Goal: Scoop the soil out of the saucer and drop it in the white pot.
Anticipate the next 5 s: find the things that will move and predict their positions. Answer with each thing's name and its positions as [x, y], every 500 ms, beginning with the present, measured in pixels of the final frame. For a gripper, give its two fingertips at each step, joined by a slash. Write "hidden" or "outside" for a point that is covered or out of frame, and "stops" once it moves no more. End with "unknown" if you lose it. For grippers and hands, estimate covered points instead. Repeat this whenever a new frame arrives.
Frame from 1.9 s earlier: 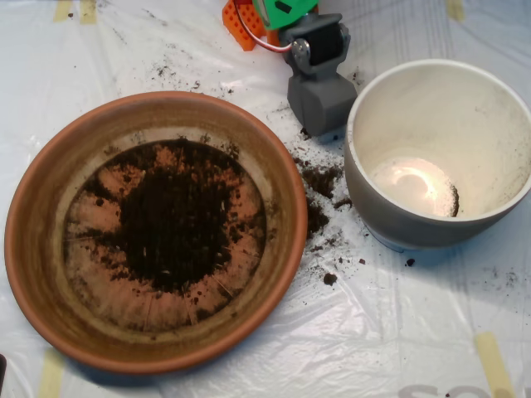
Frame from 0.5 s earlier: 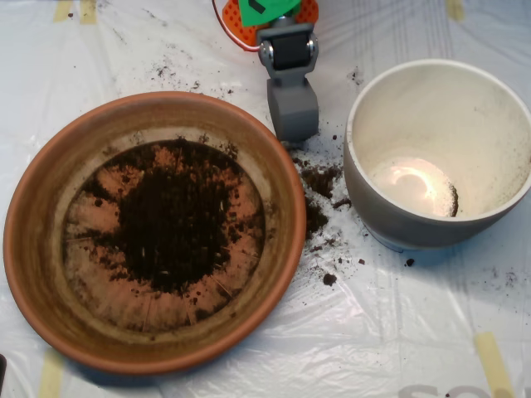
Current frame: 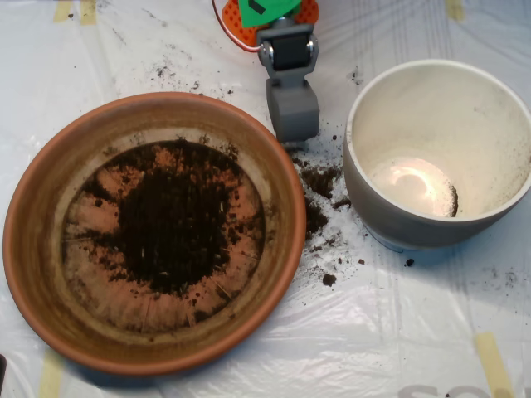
gripper: [293, 139]/[292, 139] [299, 136]/[292, 133] [304, 140]/[294, 140] [309, 129]/[294, 132] [310, 131]/[295, 132] [260, 131]/[263, 130] [211, 154]/[219, 134] [202, 200]/[215, 154] [205, 223]/[212, 165] [201, 239]/[204, 202] [189, 235]/[190, 226]

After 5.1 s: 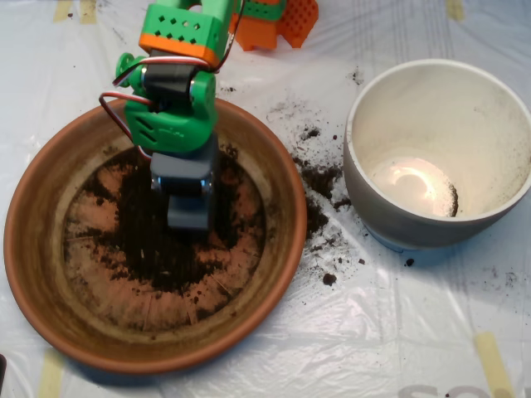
gripper: [189, 233]/[190, 230] [201, 214]/[201, 213] [244, 163]/[244, 162] [376, 135]/[375, 134] [453, 140]/[442, 135] [447, 141]/[394, 119] [445, 135]/[381, 108] [345, 139]/[314, 108] [211, 171]/[223, 127] [168, 187]/[201, 137] [166, 211]/[197, 151]

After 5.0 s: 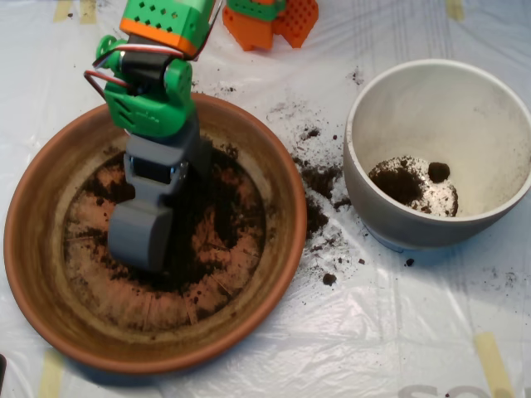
gripper: [166, 211]/[197, 151] [192, 222]/[210, 159] [173, 233]/[188, 195] [172, 229]/[173, 227] [198, 218]/[198, 217] [281, 153]/[281, 153] [401, 133]/[400, 133] [459, 136]/[422, 122] [463, 132]/[407, 112] [442, 125]/[383, 103] [284, 147]/[275, 115]

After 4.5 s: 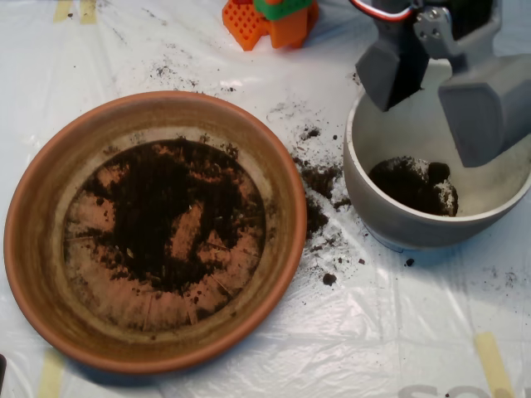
gripper: [442, 125]/[383, 103] [284, 147]/[275, 115] [181, 165]/[209, 121] [165, 189]/[197, 136] [158, 215]/[185, 162] [149, 228]/[159, 208] [169, 217]/[170, 216] [204, 198]/[204, 197] [333, 137]/[333, 136] [440, 121]/[438, 121] [476, 112]/[466, 109]

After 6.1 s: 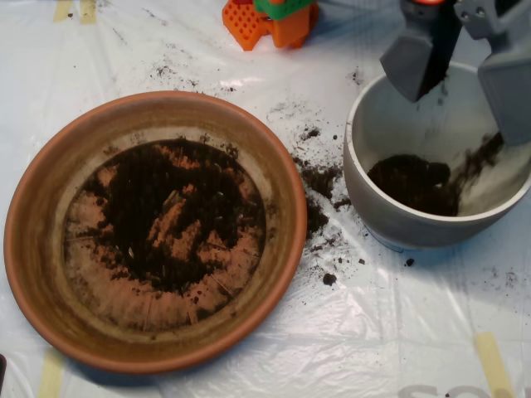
gripper: [478, 109]/[410, 97] [472, 98]/[398, 86] [418, 108]/[358, 87] [292, 131]/[279, 99] [191, 168]/[216, 130] [150, 189]/[189, 144] [137, 211]/[170, 167] [124, 217]/[135, 203] [149, 209]/[149, 208] [213, 173]/[213, 172] [397, 113]/[397, 113]

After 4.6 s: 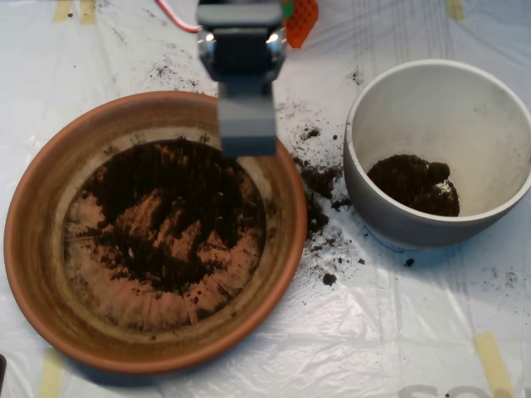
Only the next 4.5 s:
gripper: [251, 159]/[251, 159] [415, 111]/[415, 110] [454, 107]/[423, 100] [447, 97]/[377, 82] [436, 85]/[367, 72] [270, 115]/[263, 87] [164, 147]/[201, 110] [113, 158]/[166, 130] [104, 175]/[155, 147] [116, 179]/[165, 146]

